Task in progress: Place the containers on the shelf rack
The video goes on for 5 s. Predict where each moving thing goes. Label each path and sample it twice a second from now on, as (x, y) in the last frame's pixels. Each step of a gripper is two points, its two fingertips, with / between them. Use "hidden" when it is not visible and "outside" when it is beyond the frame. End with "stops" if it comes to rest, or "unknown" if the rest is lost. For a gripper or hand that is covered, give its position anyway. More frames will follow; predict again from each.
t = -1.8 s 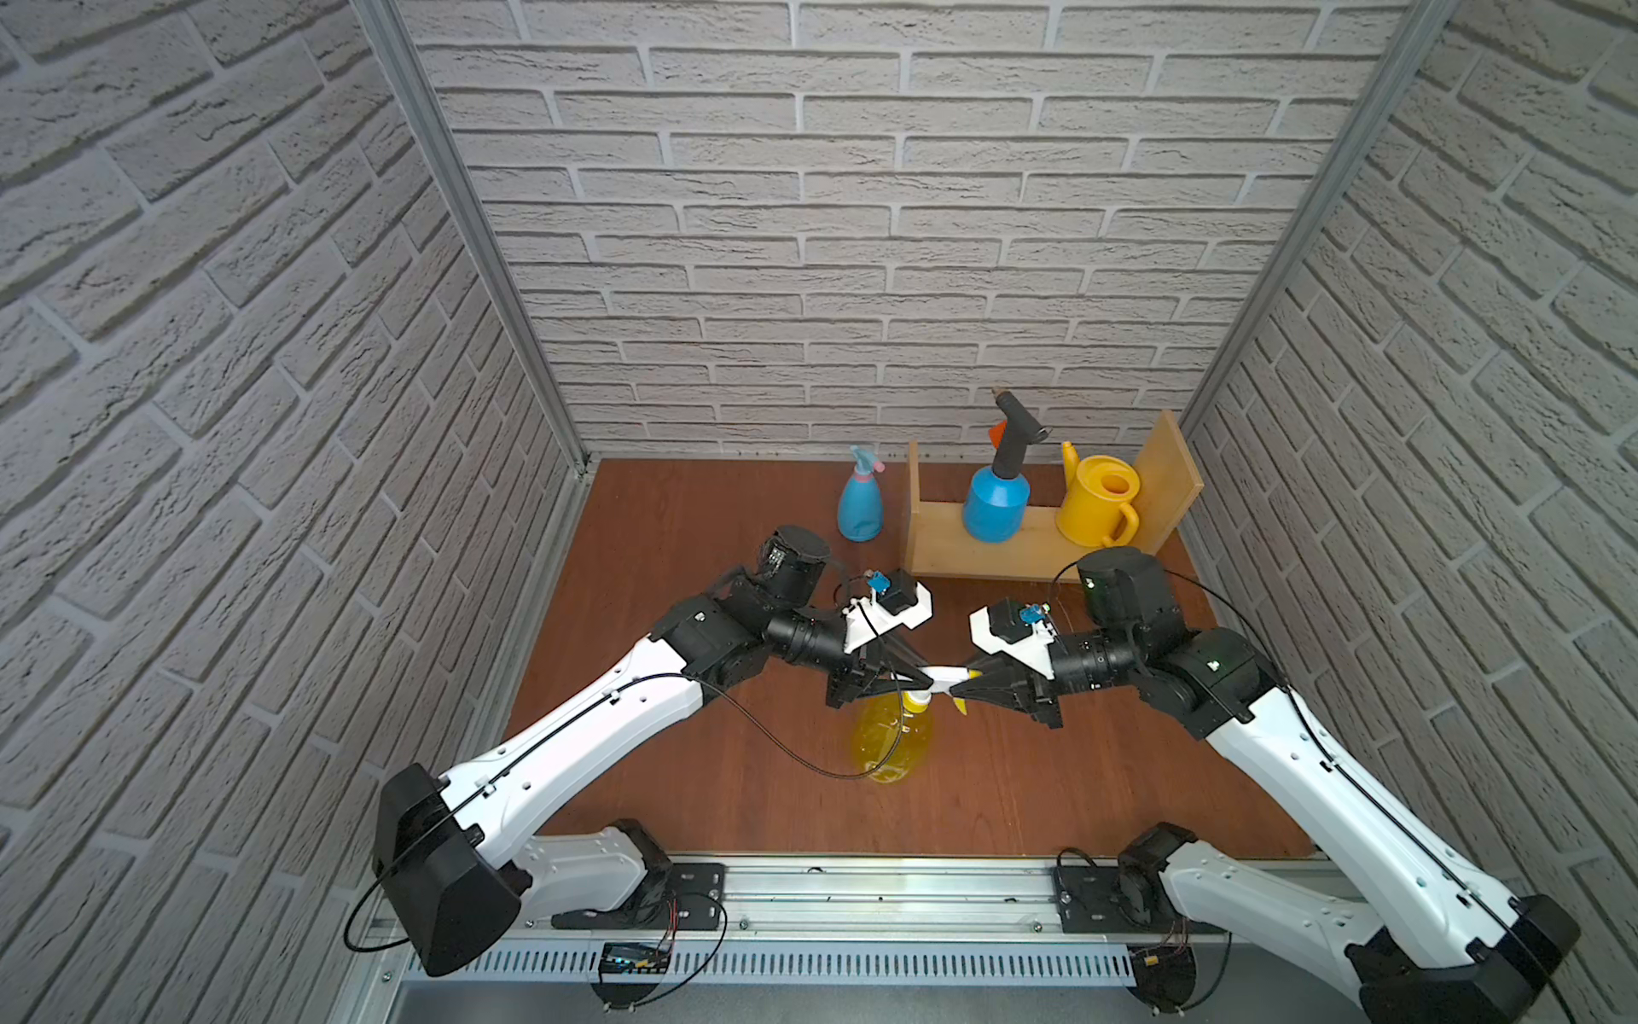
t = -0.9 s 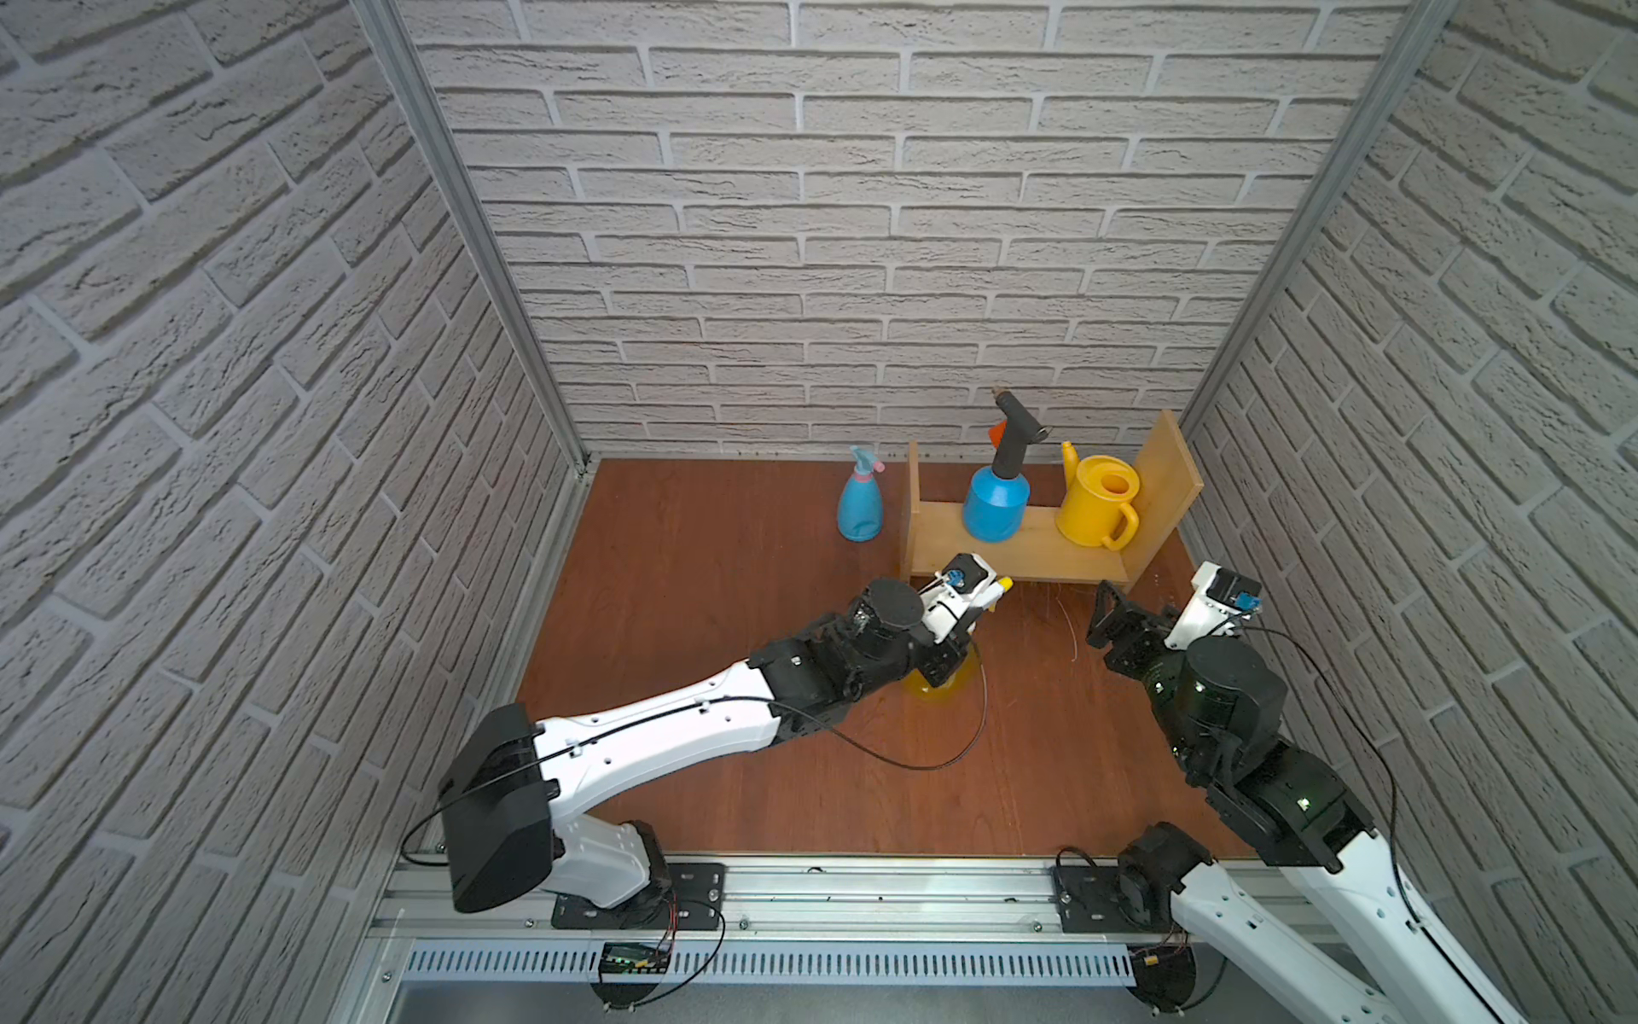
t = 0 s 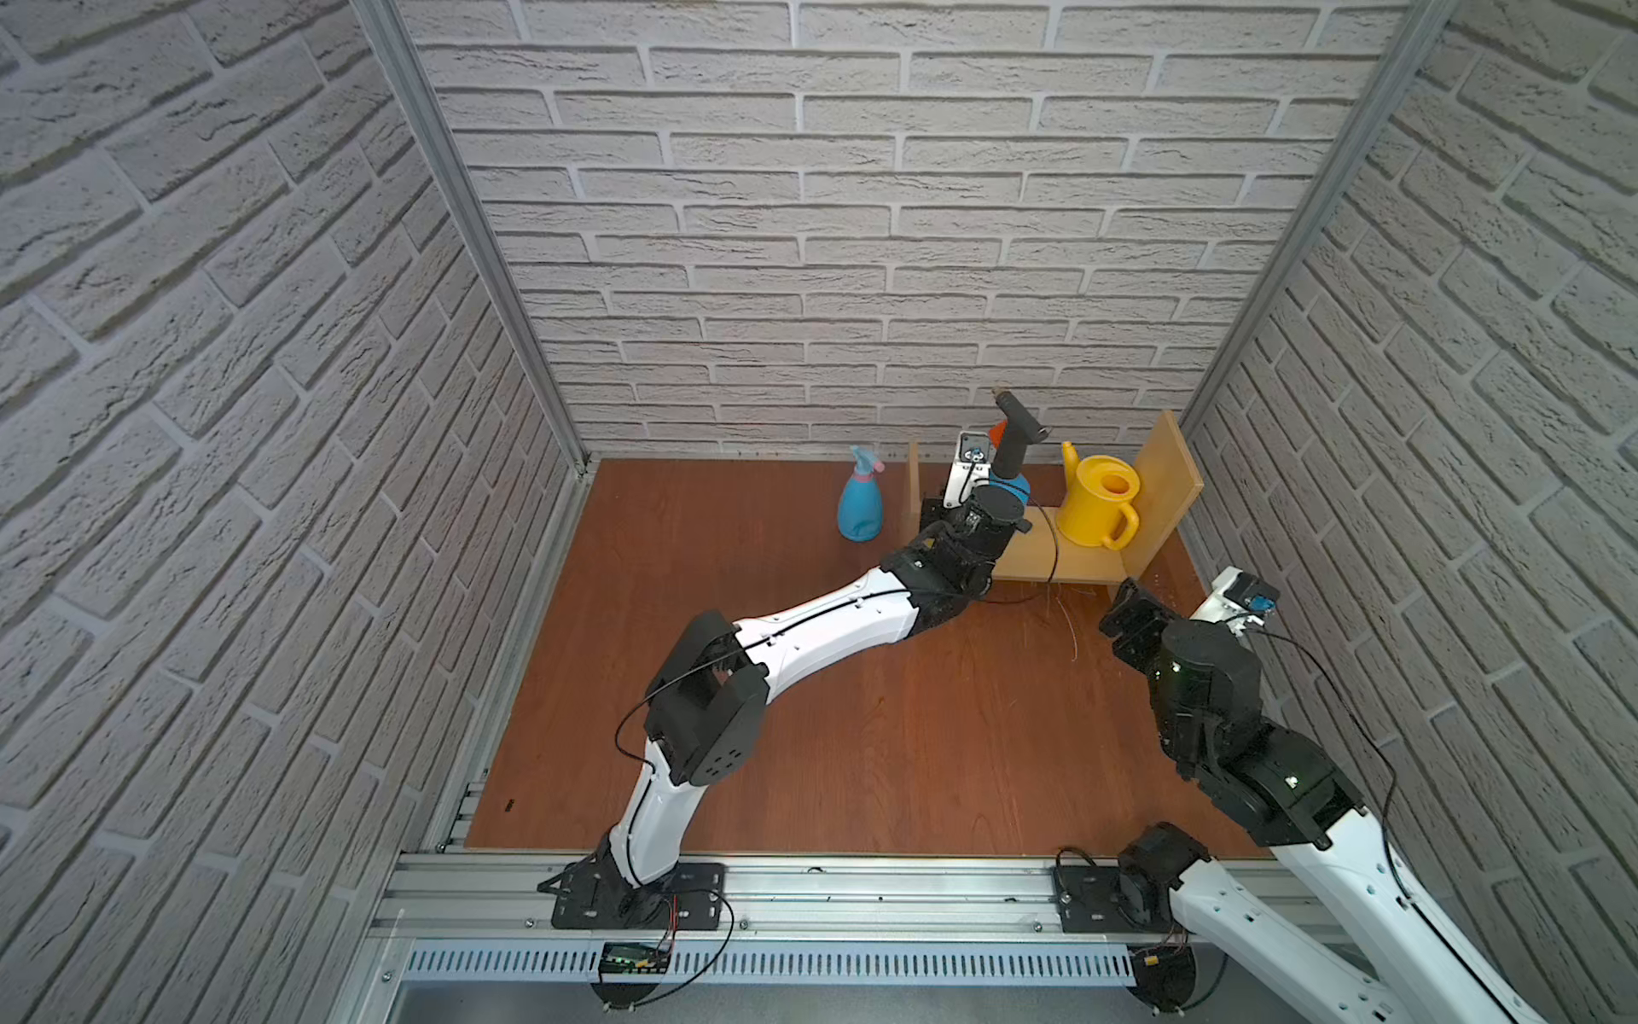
robot's left gripper: (960, 469)/(971, 469) (960, 472)/(971, 472) (945, 468)/(971, 467) (932, 479)/(982, 476) (931, 462)/(1002, 458) (842, 474)/(906, 471) (800, 525)/(842, 495) (823, 461)/(849, 428) (844, 478)/(878, 448) (850, 475)/(876, 453) (851, 489)/(866, 479)
robot's right gripper: (1127, 582)/(1186, 620) (1116, 578)/(1175, 614) (1114, 578)/(1173, 614) (1113, 578)/(1172, 614) (1107, 577)/(1166, 610) (1018, 579)/(1073, 586) (974, 604)/(1022, 610) (982, 598)/(1031, 606) stops

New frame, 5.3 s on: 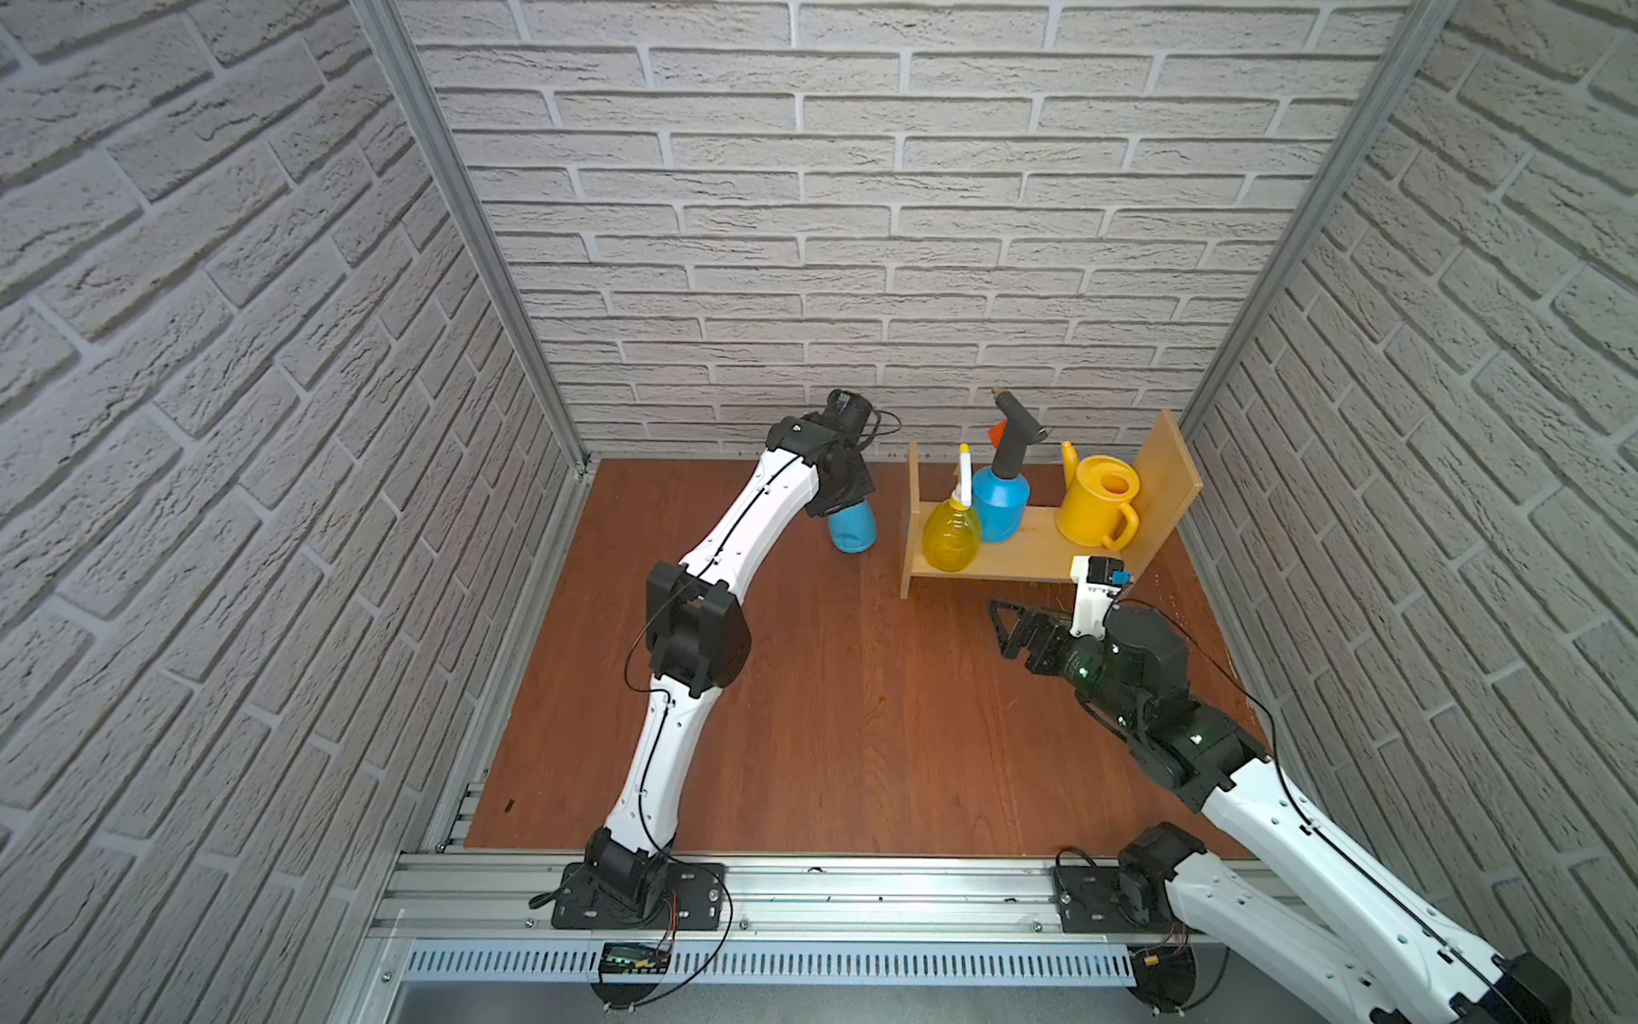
light blue spray bottle with pink collar: (850, 509) (852, 563) (869, 663) (879, 694) (884, 694) (885, 694) (883, 694) (897, 701) (914, 709) (1024, 616) (1055, 554)
robot's left gripper: (846, 496)/(855, 492) (838, 545)/(847, 546) (850, 647)/(855, 654) (866, 664)/(869, 673) (861, 659)/(875, 695) (835, 589)/(874, 657) (719, 607)/(777, 590) (712, 610)/(767, 587) (724, 602)/(779, 585) (775, 585)/(829, 575) (781, 573)/(835, 565)
robot's right gripper: (991, 603)/(1039, 612) (990, 610)/(1038, 615) (939, 660)/(974, 621) (952, 683)/(983, 634) (957, 674)/(991, 629) (939, 697)/(951, 631) (885, 694)/(881, 643) (877, 683)/(874, 658) (911, 676)/(913, 663) (1071, 574)/(1085, 572) (1078, 504)/(1091, 505)

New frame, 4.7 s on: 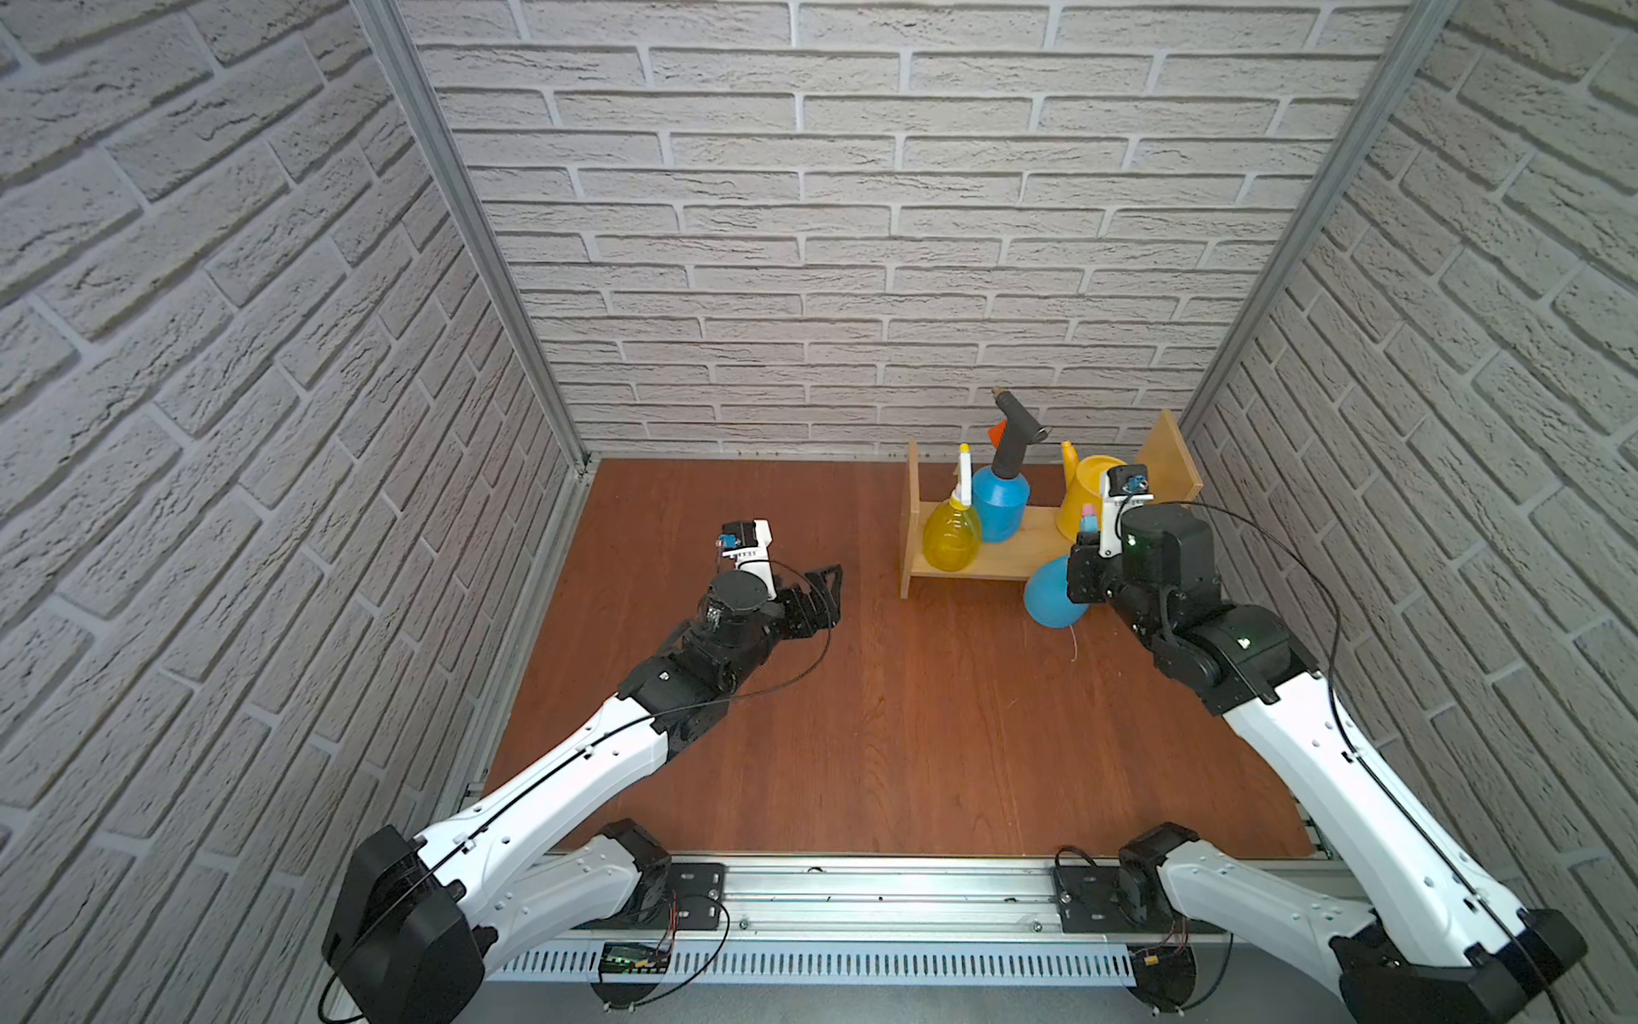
light blue spray bottle with pink collar: (1060, 579) (1052, 538) (1047, 525) stops
robot's left gripper: (787, 575)/(841, 566) (775, 573)/(830, 564) (763, 576)/(818, 567) (761, 577)/(817, 567) (762, 576)/(818, 566) (752, 564)/(808, 556) (751, 552)/(807, 545) (743, 566)/(801, 559) (723, 577)/(787, 574) (664, 575)/(732, 569) (626, 617)/(685, 608)
robot's right gripper: (1081, 537)/(1095, 537) (1067, 492)/(1080, 493) (1059, 475)/(1072, 476) (1054, 470)/(1076, 472) (1051, 463)/(1099, 468) (1066, 528)/(1123, 532) (1074, 619)/(1133, 633) (1095, 614)/(1159, 635) (1056, 617)/(1116, 624) (1056, 590)/(1115, 597) (1055, 593)/(1115, 600)

